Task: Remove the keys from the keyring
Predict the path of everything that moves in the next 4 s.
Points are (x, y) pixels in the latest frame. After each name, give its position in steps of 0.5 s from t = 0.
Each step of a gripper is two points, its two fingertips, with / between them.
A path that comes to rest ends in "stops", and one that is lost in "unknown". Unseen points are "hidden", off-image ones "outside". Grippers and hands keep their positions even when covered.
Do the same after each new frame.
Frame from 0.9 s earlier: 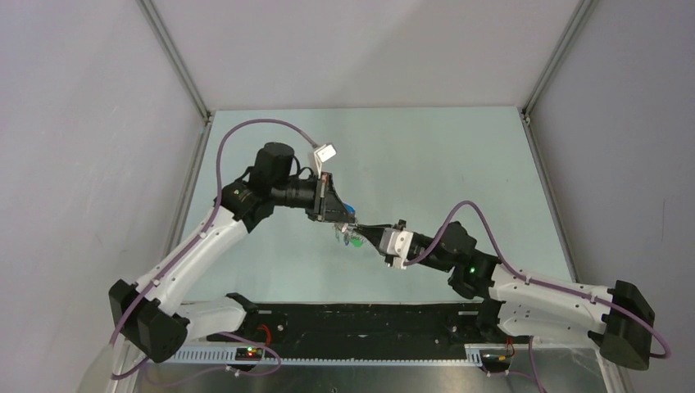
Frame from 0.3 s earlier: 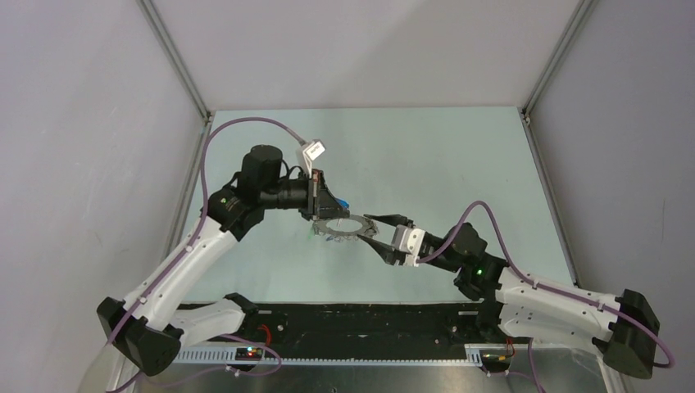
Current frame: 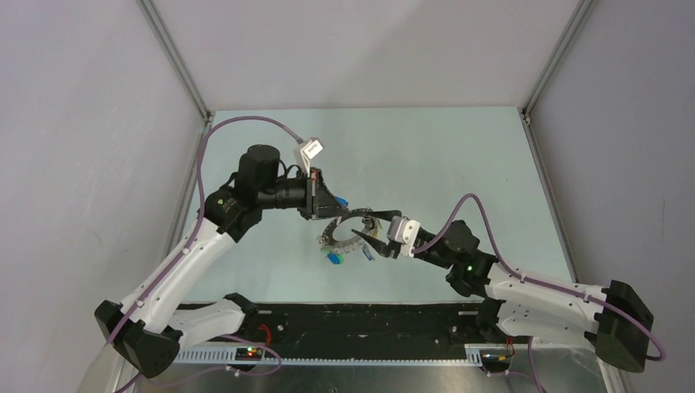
large metal keyring with tagged keys: (350, 232) (343, 233) (343, 227) (352, 231) (349, 240) (377, 221) (422, 190) (438, 152) (472, 149)
key with blue tag: (343, 204) (344, 204) (343, 203) (342, 202) (343, 201) (338, 197) (332, 191) stops
robot's left gripper: (347, 211)/(347, 211) (348, 211)/(348, 211) (349, 211)/(349, 211) (346, 209)/(346, 209) (350, 209)/(350, 209) (336, 193)/(336, 193) (336, 187)/(340, 187) (299, 181)/(327, 177) (290, 187)/(317, 181)
robot's right gripper: (352, 227)/(358, 211) (347, 217)/(352, 206) (345, 211)/(345, 210) (353, 212)/(353, 212) (351, 221)/(351, 221) (393, 195)/(393, 195) (435, 167)/(435, 167) (446, 133)/(446, 133) (478, 117)/(499, 121)

